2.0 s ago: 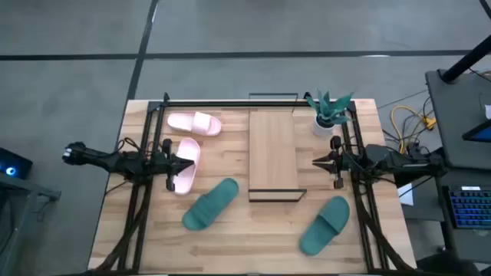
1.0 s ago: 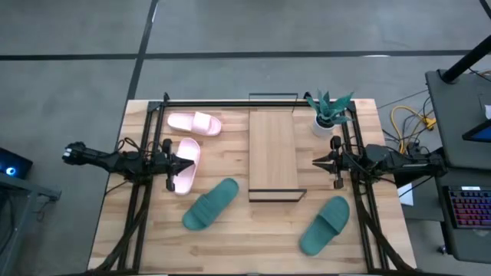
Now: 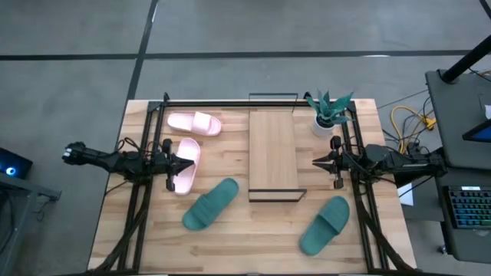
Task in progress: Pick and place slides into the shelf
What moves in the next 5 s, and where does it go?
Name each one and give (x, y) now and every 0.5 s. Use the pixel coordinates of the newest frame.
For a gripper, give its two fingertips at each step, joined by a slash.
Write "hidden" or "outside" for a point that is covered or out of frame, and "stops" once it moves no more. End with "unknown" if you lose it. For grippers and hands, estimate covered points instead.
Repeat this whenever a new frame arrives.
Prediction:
robot's left gripper: (194, 163)/(194, 163) (194, 163)/(194, 163) (194, 163)/(194, 163) (194, 163)/(194, 163) (194, 163)/(194, 163) (194, 163)/(194, 163) (193, 162)/(193, 162) (186, 153)/(186, 153) (183, 148)/(183, 148) (184, 147)/(186, 151) (186, 147)/(187, 152)
robot's right gripper: (312, 163)/(312, 162) (312, 163)/(312, 162) (312, 163)/(312, 162) (312, 163)/(312, 162) (312, 163)/(312, 162) (312, 163)/(312, 162) (317, 157)/(317, 156) (325, 150)/(325, 149) (316, 150)/(316, 147) (300, 153)/(300, 144) (291, 153)/(291, 145)

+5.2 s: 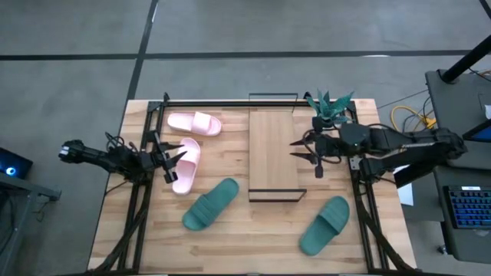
robot's right gripper: (289, 153)/(289, 146) (280, 156)/(280, 150) (281, 159)/(280, 153) (300, 172)/(300, 167) (312, 196)/(311, 191) (313, 196)/(313, 191) (321, 215)/(322, 210) (325, 241)/(326, 237) (314, 247)/(315, 244) (308, 244)/(309, 241) (305, 233)/(306, 230)

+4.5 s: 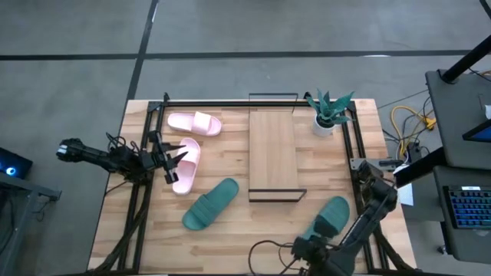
robot's right gripper: (308, 244)/(309, 241) (305, 233)/(306, 230) (325, 232)/(326, 229) (326, 230)/(327, 227) (324, 232)/(328, 223) (321, 234)/(324, 226) (317, 237)/(319, 230) (307, 228)/(308, 222) (312, 226)/(309, 221) (319, 225)/(313, 217) (320, 215)/(312, 207)

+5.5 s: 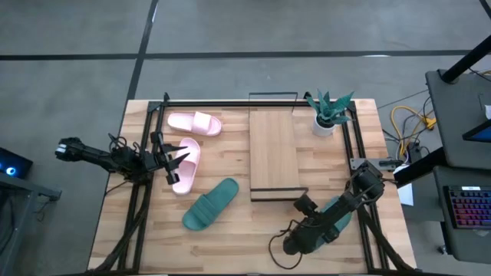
green slide sandal: (328, 225) (330, 227) (332, 229) (332, 231) (327, 232) (317, 232) (298, 238) (280, 231) (265, 211) (262, 202) (262, 202)
robot's left gripper: (190, 150)/(191, 155) (190, 150)/(191, 155) (190, 150)/(192, 155) (190, 150)/(192, 155) (190, 150)/(192, 155) (190, 150)/(192, 155) (190, 150)/(192, 155) (194, 167)/(194, 172) (190, 165)/(191, 170) (204, 169)/(207, 174) (222, 164)/(229, 168)
robot's right gripper: (325, 214)/(318, 206) (326, 217)/(320, 208) (331, 217)/(325, 208) (331, 217)/(331, 217) (327, 220)/(327, 220) (319, 216)/(319, 215) (299, 220)/(298, 220) (275, 211)/(275, 211) (269, 185)/(269, 185) (268, 181)/(268, 181) (265, 181)/(266, 181)

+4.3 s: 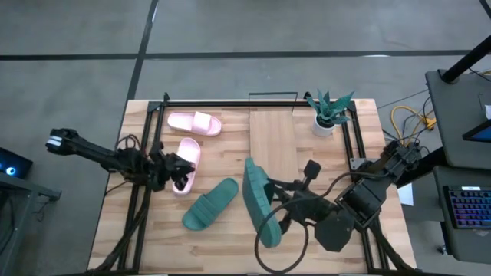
green slide sandal: (262, 202) (262, 202) (262, 202) (262, 201) (262, 198) (259, 198) (256, 199) (254, 175) (253, 157) (242, 151) (236, 175)
robot's left gripper: (196, 168)/(198, 172) (219, 165)/(224, 171) (225, 166)/(233, 168) (235, 174)/(245, 173) (235, 178)/(246, 177) (235, 174)/(247, 174) (238, 174)/(241, 174) (231, 155)/(233, 156) (224, 142)/(225, 143) (213, 141)/(214, 143) (212, 174)/(212, 176)
robot's right gripper: (268, 181)/(268, 180) (265, 181)/(265, 181) (266, 178)/(267, 178) (266, 176)/(266, 176) (267, 174)/(267, 174) (266, 176)/(266, 176) (264, 179)/(264, 179) (268, 175)/(271, 169) (297, 157)/(306, 147) (323, 169)/(330, 160) (306, 206)/(308, 202)

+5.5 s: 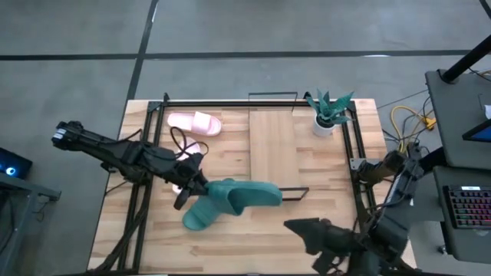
green slide sandal: (240, 195) (240, 202) (244, 207) (249, 215) (250, 218) (251, 215) (253, 207) (256, 194) (260, 187) stops
robot's left gripper: (215, 190)/(215, 191) (215, 196)/(214, 197) (218, 201)/(218, 202) (224, 209)/(223, 211) (225, 209)/(224, 211) (231, 196)/(225, 207) (222, 184)/(213, 199) (215, 159)/(213, 173) (221, 160)/(222, 172) (222, 170)/(223, 181) (225, 163)/(228, 175)
robot's right gripper: (289, 222)/(285, 223) (289, 212)/(283, 217) (289, 209)/(281, 215) (283, 210)/(277, 215) (280, 212)/(279, 213) (283, 210)/(282, 210) (289, 205)/(289, 205) (295, 198)/(295, 197) (297, 193)/(298, 191) stops

